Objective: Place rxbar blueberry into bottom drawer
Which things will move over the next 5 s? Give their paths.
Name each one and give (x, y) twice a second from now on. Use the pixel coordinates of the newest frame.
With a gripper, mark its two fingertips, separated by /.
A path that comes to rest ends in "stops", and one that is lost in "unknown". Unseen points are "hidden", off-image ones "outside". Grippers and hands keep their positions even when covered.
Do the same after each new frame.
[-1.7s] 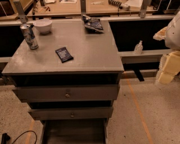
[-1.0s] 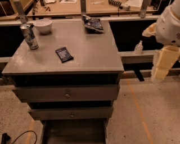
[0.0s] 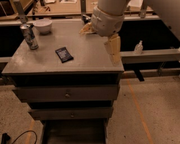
robot gripper with yellow fingers: (80, 33)/(116, 65) (77, 32)/(113, 64) (71, 30)/(108, 57) (58, 27)/(97, 48) (44, 29)/(85, 44) (36, 34)/(78, 44) (34, 41)/(75, 45) (34, 47)/(73, 48) (39, 52)/(76, 49) (52, 57)/(75, 53) (58, 59)/(75, 55)

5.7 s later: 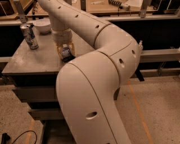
dark blue RXBAR blueberry bar: (67, 55) (67, 54) (67, 54) (62, 57) (56, 67) (56, 70) (56, 74) (56, 83) (58, 99) (59, 110) (59, 110)
robot gripper with yellow fingers: (62, 59)/(74, 56) (62, 59)/(74, 56) (62, 58)/(74, 55) (55, 61)/(69, 59) (48, 71)/(64, 70) (49, 75)/(64, 74) (49, 79)/(63, 78) (49, 87)/(64, 87) (51, 103)/(66, 104) (51, 113)/(67, 115) (51, 113)/(66, 115)

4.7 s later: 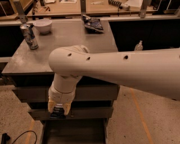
dark blue RXBAR blueberry bar: (58, 110) (59, 110) (68, 113) (75, 115) (79, 114) (80, 117) (80, 120) (81, 126) (81, 129) (83, 131) (83, 132)
robot gripper with yellow fingers: (51, 112)/(66, 115) (52, 113)/(67, 115) (61, 117)/(75, 119) (69, 120)/(81, 122) (75, 118)/(84, 121) (75, 121)/(84, 124) (75, 124)/(84, 127) (76, 130)/(84, 133) (77, 133)/(84, 136) (79, 135)/(85, 138) (79, 135)/(86, 139)

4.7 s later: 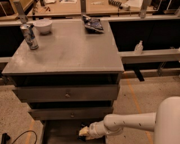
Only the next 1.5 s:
dark blue RXBAR blueberry bar: (83, 132) (83, 132) (81, 134) (80, 137)
robot gripper with yellow fingers: (79, 135)/(86, 139) (79, 135)/(86, 139) (77, 134)/(85, 138) (75, 133)/(85, 137)

